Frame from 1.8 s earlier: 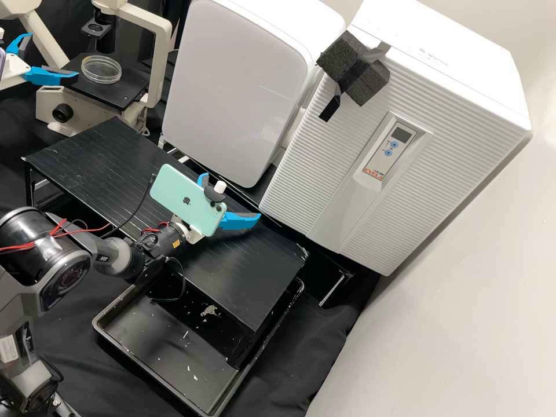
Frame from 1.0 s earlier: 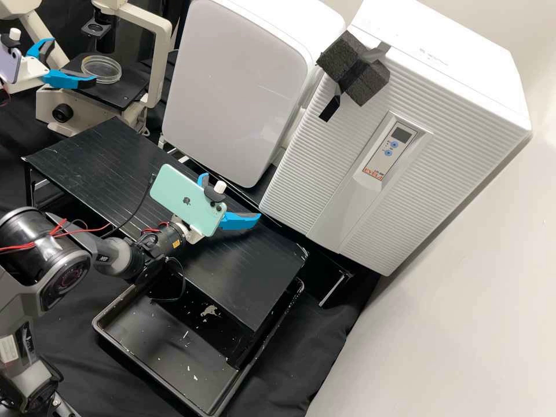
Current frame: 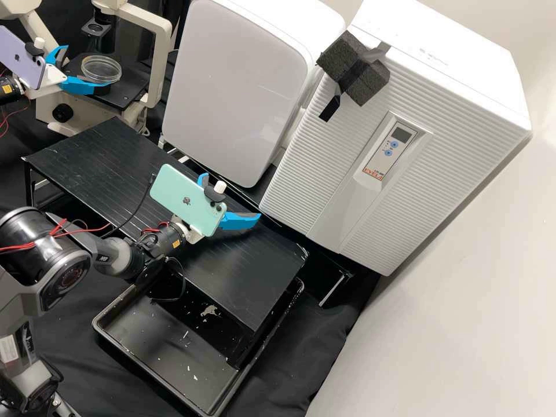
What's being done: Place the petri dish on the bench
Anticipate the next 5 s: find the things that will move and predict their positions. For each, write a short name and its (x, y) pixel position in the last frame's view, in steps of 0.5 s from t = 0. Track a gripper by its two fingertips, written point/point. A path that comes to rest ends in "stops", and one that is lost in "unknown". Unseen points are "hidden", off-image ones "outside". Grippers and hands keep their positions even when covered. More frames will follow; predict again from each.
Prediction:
left gripper: (68, 47)/(111, 84) (71, 47)/(114, 83) (73, 46)/(118, 82) (79, 47)/(117, 78) (85, 50)/(116, 75) (82, 48)/(117, 77) (74, 45)/(111, 80) (72, 47)/(113, 84) (76, 48)/(118, 84) stops

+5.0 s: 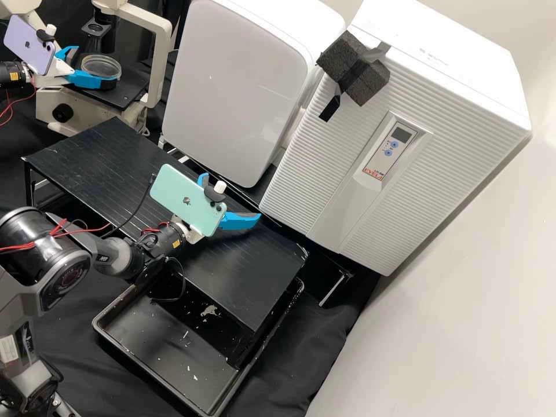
clear petri dish: (102, 69) (102, 68) (100, 74) (97, 81) (93, 85) (87, 83) (98, 110) (118, 146) (133, 164) (148, 183) (157, 195)
left gripper: (78, 47)/(117, 78) (88, 51)/(118, 76) (89, 57)/(115, 83) (88, 64)/(111, 91) (86, 67)/(106, 95) (80, 64)/(101, 92) (98, 89)/(105, 123) (124, 122)/(117, 163) (138, 140)/(132, 181) (153, 158)/(147, 199) (163, 167)/(156, 210)

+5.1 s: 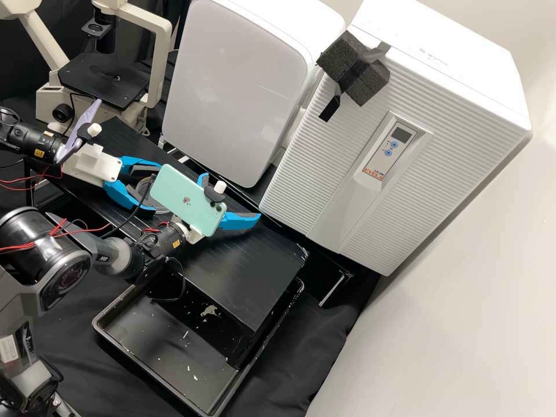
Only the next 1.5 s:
left gripper: (163, 167)/(156, 210) (158, 162)/(149, 209) (117, 139)/(100, 203) (72, 78)/(96, 138)

